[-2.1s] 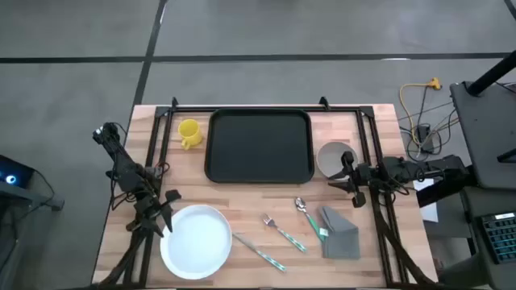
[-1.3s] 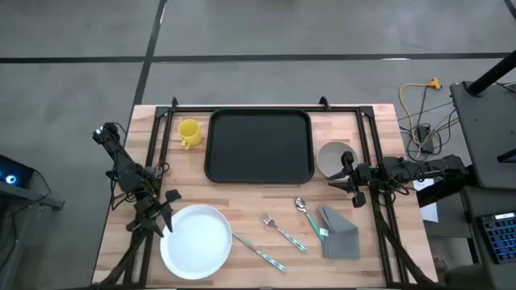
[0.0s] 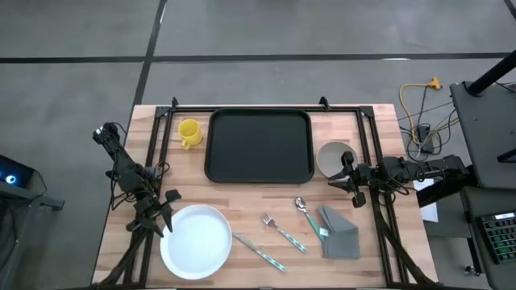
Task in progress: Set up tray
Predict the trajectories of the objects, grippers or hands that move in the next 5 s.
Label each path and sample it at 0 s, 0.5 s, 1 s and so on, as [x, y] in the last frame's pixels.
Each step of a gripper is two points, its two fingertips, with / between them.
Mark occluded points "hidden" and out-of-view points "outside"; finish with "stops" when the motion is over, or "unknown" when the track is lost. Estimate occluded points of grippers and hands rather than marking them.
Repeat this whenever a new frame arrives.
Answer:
robot's left gripper: [171, 233]/[164, 237] [171, 233]/[164, 237] [171, 233]/[164, 237] [171, 233]/[164, 237] [171, 233]/[164, 237] [171, 233]/[164, 237] [171, 233]/[164, 237] [171, 233]/[164, 237] [168, 232]/[162, 237] [163, 230]/[159, 235] [167, 222]/[165, 229]

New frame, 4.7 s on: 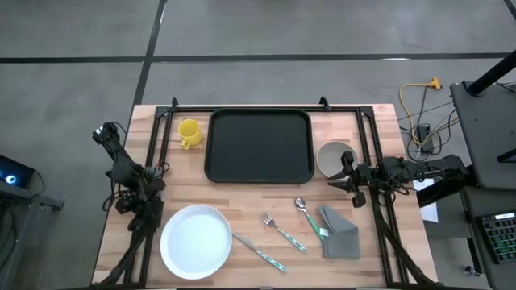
robot's left gripper: [159, 229]/[156, 234] [192, 200]/[190, 208] [219, 168]/[220, 175] [211, 153]/[212, 158] [197, 142]/[200, 145] [196, 139]/[200, 141] [196, 133]/[199, 135] stops

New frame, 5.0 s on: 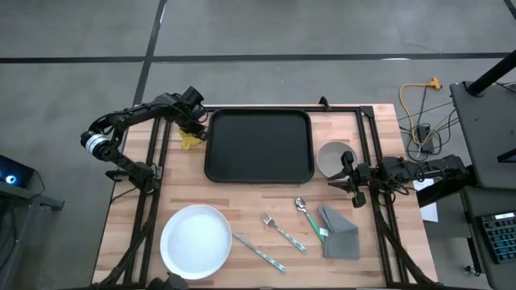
yellow mug: [189, 134] [190, 132] [198, 118] [214, 111] [220, 114] stops
robot's left gripper: [198, 132]/[202, 134] [199, 133]/[199, 134] [206, 120]/[207, 120] [218, 116]/[218, 116] [225, 120]/[225, 120] [226, 120]/[226, 120] [227, 119]/[227, 120] [226, 120]/[226, 120] [222, 115]/[224, 118] [222, 113]/[224, 117] [220, 120]/[222, 124]

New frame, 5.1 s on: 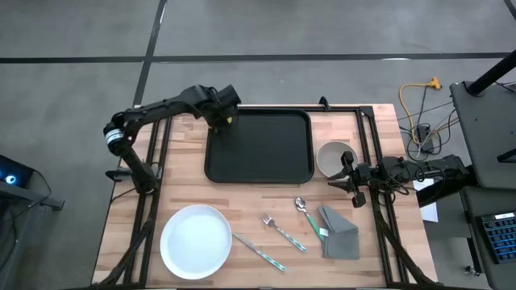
robot's left gripper: [222, 123]/[224, 128] [231, 155]/[232, 161] [231, 187]/[231, 193] [236, 210]/[236, 216] [236, 243]/[236, 248] [240, 259]/[240, 265] [236, 267]/[237, 272] [232, 270]/[235, 276] [217, 270]/[220, 276] [215, 270]/[218, 274] [215, 267]/[219, 272]

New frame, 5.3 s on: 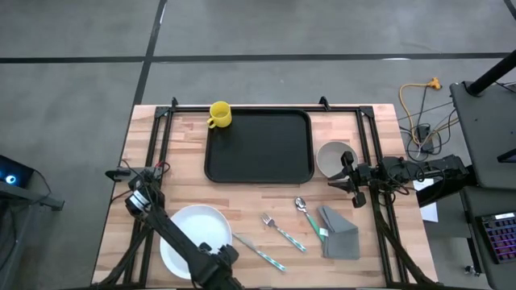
white plate: [196, 242] [195, 241] [195, 241] [194, 237] [194, 226] [205, 215] [217, 196] [222, 179] [228, 162] [231, 154] [234, 150]
robot's left gripper: [219, 271]/[222, 275] [218, 270]/[222, 274] [216, 266]/[219, 270] [214, 266]/[215, 266] [209, 250]/[209, 250] [220, 245]/[220, 245] [224, 225]/[224, 225] [234, 200]/[234, 200] [235, 188]/[235, 188] [236, 183]/[236, 183] [238, 179]/[238, 179]

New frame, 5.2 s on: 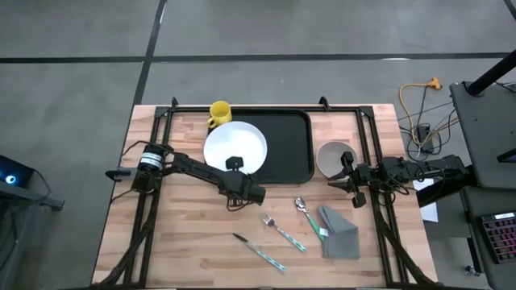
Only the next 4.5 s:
robot's left gripper: [236, 177]/[236, 177] [237, 178]/[237, 178] [237, 179]/[237, 179] [235, 176]/[235, 181] [238, 169]/[239, 174] [238, 167]/[240, 173] [242, 171]/[243, 177] [229, 166]/[230, 172] [214, 160]/[215, 165] [212, 160]/[213, 166]

